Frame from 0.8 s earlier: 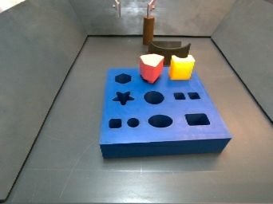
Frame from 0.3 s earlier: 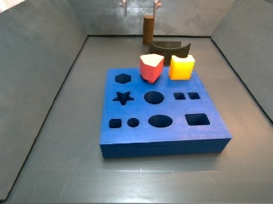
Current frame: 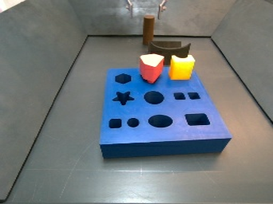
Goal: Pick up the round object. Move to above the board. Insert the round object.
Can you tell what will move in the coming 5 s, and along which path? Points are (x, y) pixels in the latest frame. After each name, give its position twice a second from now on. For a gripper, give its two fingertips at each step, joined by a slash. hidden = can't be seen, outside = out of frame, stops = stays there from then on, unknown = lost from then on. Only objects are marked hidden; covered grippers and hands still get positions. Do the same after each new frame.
brown cylinder: (148, 30) (148, 30) (148, 30) (147, 30) (147, 29) (146, 28) (148, 22) (153, 11) (155, 0) (155, 1) (151, 4)
gripper: (158, 18)/(134, 18) (164, 20)/(141, 19) (162, 25)/(141, 24) (160, 27)/(139, 25) (153, 27)/(144, 26) (152, 25)/(143, 25) (153, 22)/(144, 22) (159, 7)/(149, 7) outside outside outside

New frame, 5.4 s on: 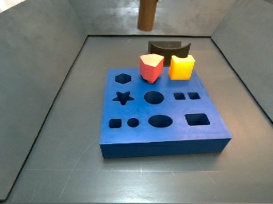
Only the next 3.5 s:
brown cylinder: (148, 7) (141, 20) (133, 31) (138, 45) (146, 60) (154, 75) (156, 80) (156, 83)
gripper: (158, 2)/(142, 0) (152, 17)/(133, 15) (145, 29)/(123, 27) (153, 39)/(131, 37) (167, 64)/(147, 62) (167, 74)/(148, 73) (168, 74)/(149, 72) (163, 84)/(146, 83)

